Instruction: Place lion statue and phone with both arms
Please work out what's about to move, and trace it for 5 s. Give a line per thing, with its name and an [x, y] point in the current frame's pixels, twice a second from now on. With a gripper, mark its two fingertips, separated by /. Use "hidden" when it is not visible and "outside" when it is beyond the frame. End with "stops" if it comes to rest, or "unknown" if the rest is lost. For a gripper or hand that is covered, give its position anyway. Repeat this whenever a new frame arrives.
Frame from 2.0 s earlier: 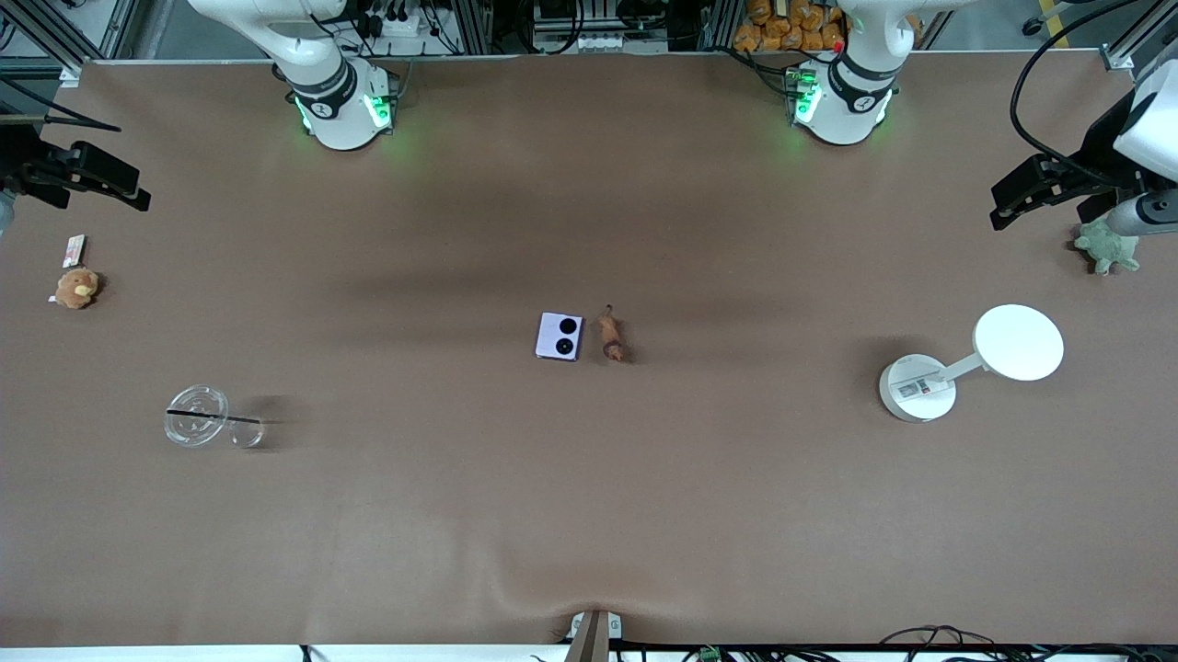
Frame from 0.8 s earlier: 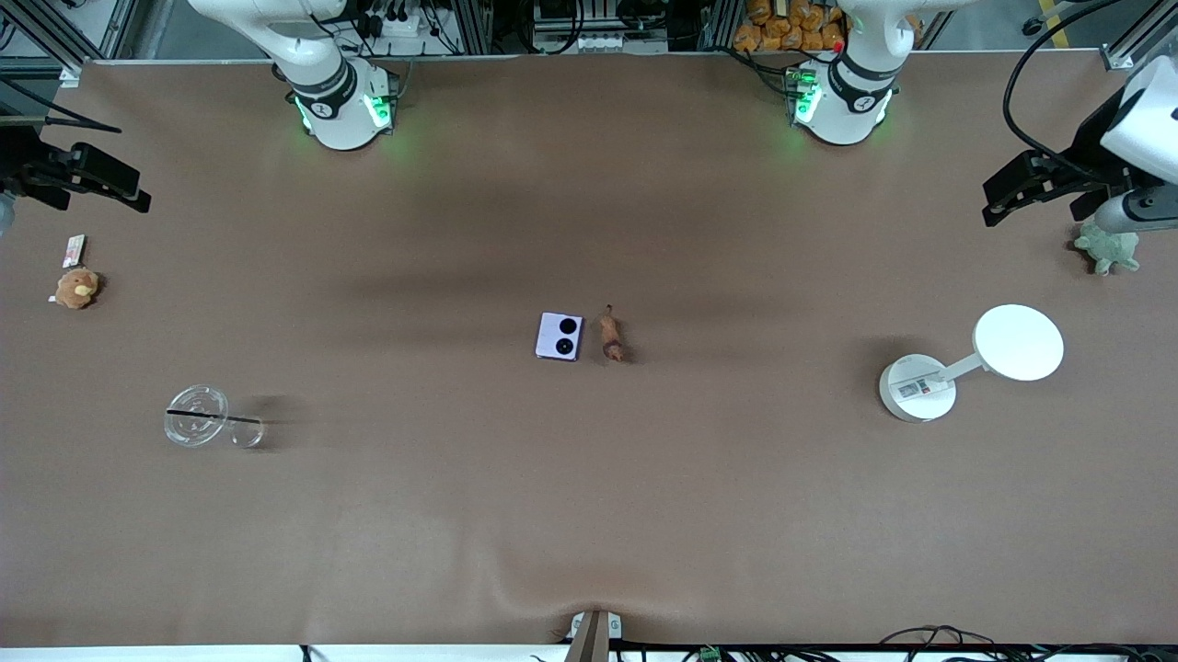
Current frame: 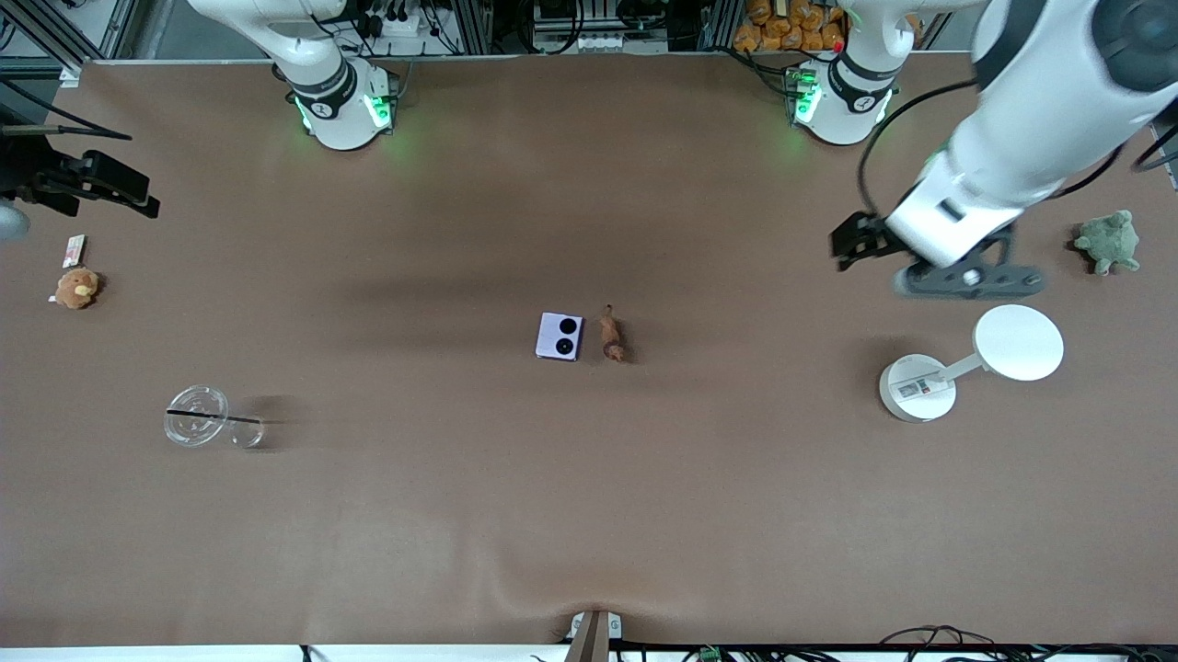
robot's left gripper: [838, 270]/[910, 272] [691, 320]/[753, 314] [602, 334]/[656, 325] [587, 344]/[630, 339] [605, 352]/[627, 349] [633, 367]/[653, 365] [732, 384]/[754, 383] [815, 392]/[837, 393] [835, 398]/[855, 399] [839, 399]/[859, 401] [849, 402]/[869, 403]
robot's right gripper: [82, 210]/[156, 211] [150, 229]/[224, 229] [212, 232]/[281, 239] [268, 255]/[334, 260] [318, 290]/[382, 292] [349, 311]/[410, 312] [381, 313]/[439, 313] [460, 333]/[514, 330] [510, 338]/[560, 341] [535, 337]/[583, 339] [529, 348]/[576, 350]

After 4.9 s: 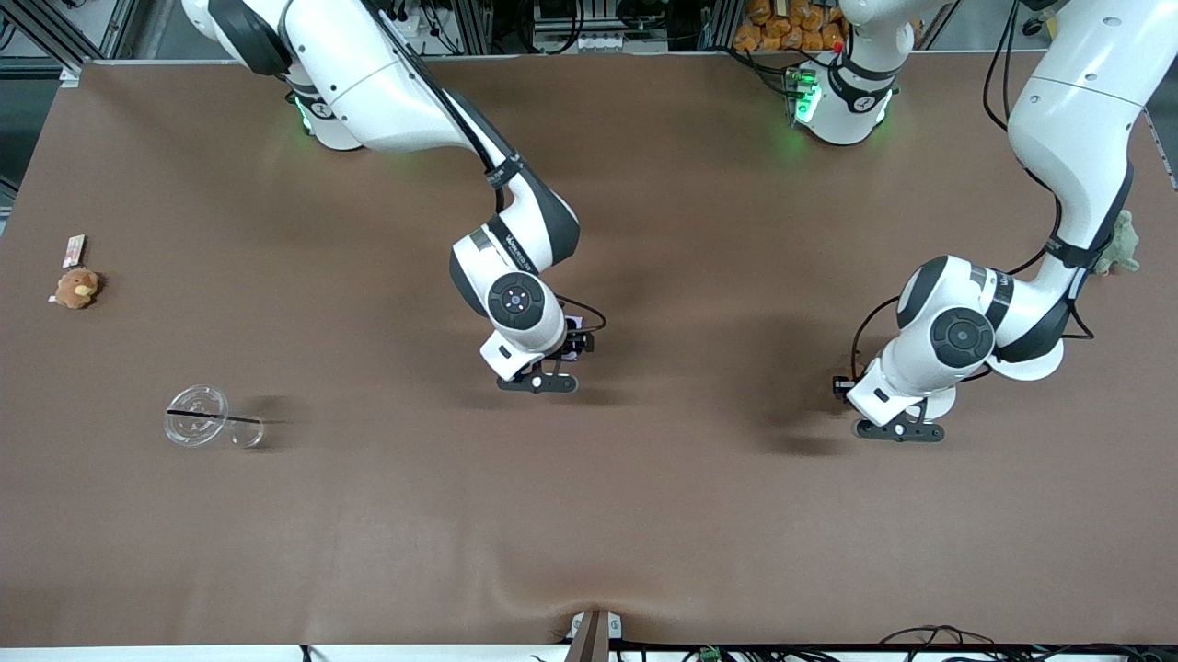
lavender folded phone: [560, 336] [560, 336] [560, 336] [560, 336] hidden hidden [309, 416] [310, 418] stops
robot's left gripper: [847, 401]/[867, 402] [851, 403]/[872, 404] [850, 408]/[901, 410] [865, 406]/[926, 410] [925, 394]/[998, 389] [947, 356]/[1025, 348] [960, 296]/[1045, 293] [1016, 209]/[1105, 205] [1015, 178]/[1102, 173] stops
robot's right gripper: [528, 346]/[576, 348] [528, 349]/[574, 350] [528, 346]/[574, 347] [535, 343]/[575, 344] [515, 350]/[555, 354] [410, 395]/[455, 397] [290, 429]/[335, 427] [296, 429]/[339, 428] [293, 434]/[334, 434] [283, 436]/[326, 436] [279, 438]/[328, 438]

